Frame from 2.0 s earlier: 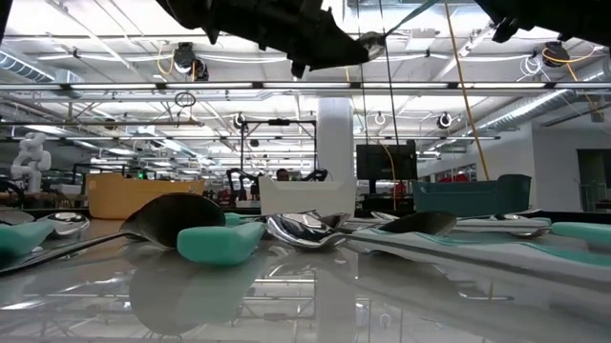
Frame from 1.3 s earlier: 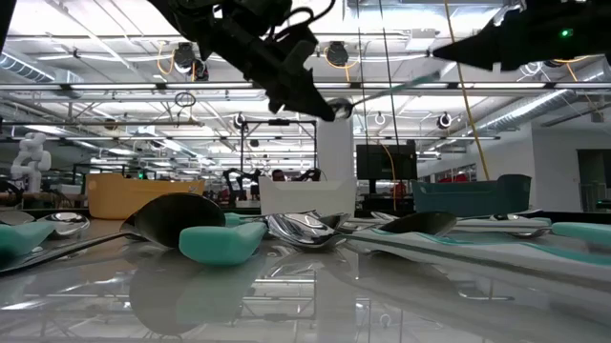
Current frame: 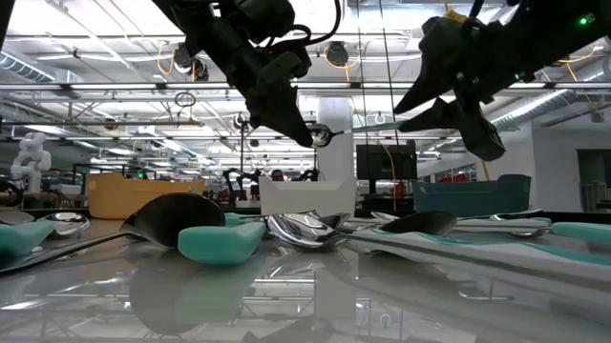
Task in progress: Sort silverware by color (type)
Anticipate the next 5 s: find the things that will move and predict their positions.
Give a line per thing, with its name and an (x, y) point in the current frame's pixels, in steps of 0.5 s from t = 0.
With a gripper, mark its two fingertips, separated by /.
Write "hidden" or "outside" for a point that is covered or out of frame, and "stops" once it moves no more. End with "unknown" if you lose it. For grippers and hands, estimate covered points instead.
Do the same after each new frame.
spoon with teal handle: (358, 131) (358, 132) (357, 134) (357, 135) (388, 135) (418, 135) (449, 135) (459, 151) (469, 167) (473, 177) hidden
robot's left gripper: (309, 142)/(309, 142) (309, 142)/(309, 142) (309, 142)/(309, 142) (319, 132)/(322, 129) (316, 106)/(319, 102) (314, 98)/(316, 94) (319, 90)/(318, 85) (315, 84)/(313, 80) (312, 95)/(311, 91) stops
robot's right gripper: (400, 129)/(396, 114) (407, 136)/(403, 123) (405, 131)/(404, 126) (406, 133)/(404, 129) (402, 133)/(401, 130) (419, 112)/(419, 110) (459, 126)/(460, 125) (477, 123)/(478, 122) (499, 147)/(500, 146) (494, 166)/(495, 165) (493, 165)/(496, 161)

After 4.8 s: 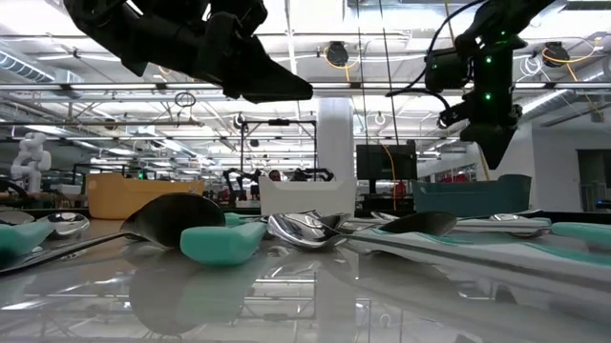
spoon with white and teal handle: (443, 225) (443, 225) (443, 225) (443, 225) (443, 225) (443, 225) (443, 225) (428, 210) (416, 173) (408, 126) (402, 114)
robot's left gripper: (312, 95)/(311, 91) (312, 95)/(311, 91) (311, 99)/(309, 95) (309, 102)/(308, 98) (299, 118)/(297, 112) (291, 102)/(288, 94) (290, 90)/(285, 79) stops
robot's right gripper: (494, 166)/(496, 163) (470, 151)/(475, 149) (448, 125)/(451, 127) (459, 143)/(452, 146) (473, 190)/(465, 190) (464, 187)/(454, 187) (486, 250)/(473, 241) (483, 245)/(479, 243) (464, 181)/(461, 182) (452, 140)/(451, 141) (434, 127)/(433, 127)

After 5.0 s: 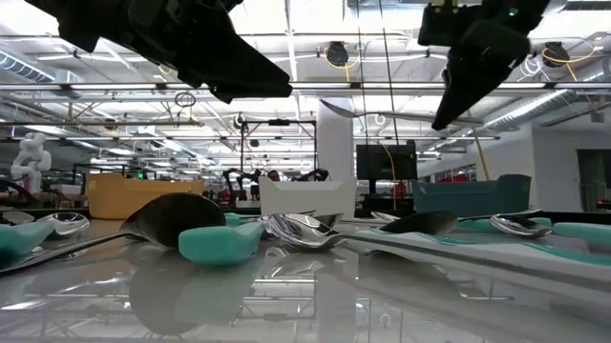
spoon with white and teal handle: (402, 114) (426, 132) (446, 149) (459, 163) (471, 175) (479, 182) hidden hidden hidden hidden hidden
robot's left gripper: (291, 91)/(287, 82) (291, 92)/(287, 84) (291, 92)/(287, 84) (291, 92)/(287, 84) (291, 92)/(287, 83) (291, 92)/(287, 84) (291, 92)/(287, 84) (291, 93)/(287, 84) (287, 101)/(283, 93) (280, 115)/(278, 107) (249, 143)/(246, 134)
robot's right gripper: (434, 127)/(433, 127) (463, 132)/(464, 131) (477, 142)/(479, 141) (489, 157)/(491, 156) (498, 173)/(500, 171) (496, 183)/(498, 181) (491, 181)/(498, 175) (439, 128)/(445, 131) (414, 123)/(412, 131) (411, 157)/(402, 163) (398, 183)/(388, 185)

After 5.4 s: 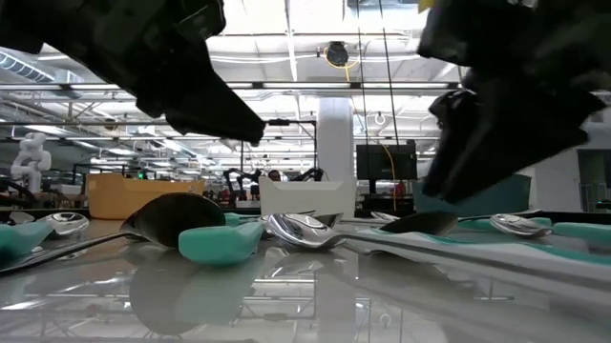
all-metal spoon: (456, 218) (456, 218) (456, 218) (456, 218) (456, 218) (456, 218) (454, 217) (414, 175) (370, 120) (362, 107) (362, 108)
robot's left gripper: (262, 138)/(263, 131) (280, 148)/(283, 146) (278, 150)/(280, 148) (271, 144)/(270, 139) (270, 143)/(269, 137) (270, 142)/(270, 137) (270, 143)/(270, 137) (270, 143)/(270, 137) (284, 117)/(286, 106) (303, 74)/(306, 60) (335, 43)/(338, 43)
robot's right gripper: (451, 202)/(433, 196) (478, 215)/(457, 204) (486, 177)/(477, 170) (520, 190)/(507, 186) (525, 203)/(506, 197) (539, 226)/(522, 219) (530, 226)/(522, 222) (512, 215)/(507, 213) (419, 162)/(420, 161) (401, 146)/(402, 146) (405, 158)/(407, 157)

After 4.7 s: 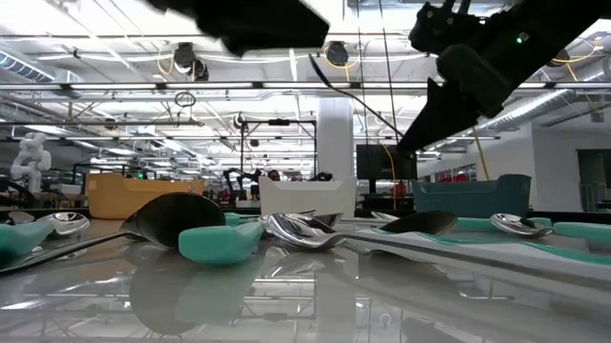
all-metal spoon: (359, 102) (365, 111) (367, 118) (366, 119) (363, 121) (351, 133) (331, 122) (256, 80) (211, 112) (166, 143) (143, 171)
robot's left gripper: (325, 39)/(328, 28) (344, 66)/(346, 75) (363, 97)/(359, 107) (363, 121)/(362, 126) (360, 124)/(360, 127) (363, 153)/(362, 153) (334, 134)/(334, 134) (265, 93)/(265, 93) (195, 109)/(195, 110) (160, 149)/(160, 150) (152, 171)/(152, 171)
robot's right gripper: (400, 153)/(402, 152) (411, 163)/(412, 161) (418, 169)/(418, 167) (418, 165)/(417, 162) (416, 163)/(415, 160) (417, 163)/(415, 161) (443, 163)/(440, 156) (472, 159)/(464, 152) (463, 149)/(454, 143) (447, 141)/(440, 133) (441, 139)/(434, 131)

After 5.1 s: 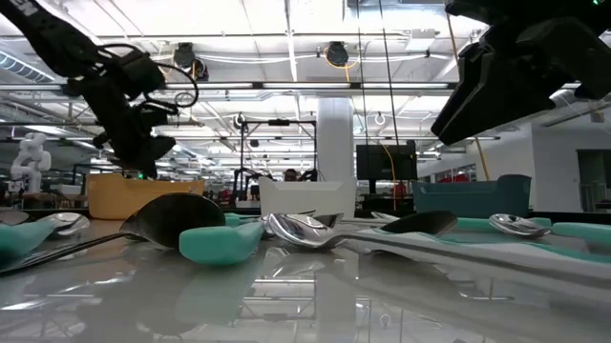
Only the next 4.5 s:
robot's left gripper: (154, 176)/(155, 176) (149, 187)/(150, 187) (145, 189)/(147, 190) (161, 182)/(171, 184) (200, 162)/(205, 160) (207, 142)/(203, 141) (227, 180)/(224, 182) (234, 206)/(232, 210) (237, 224)/(234, 229) (235, 227)/(235, 227)

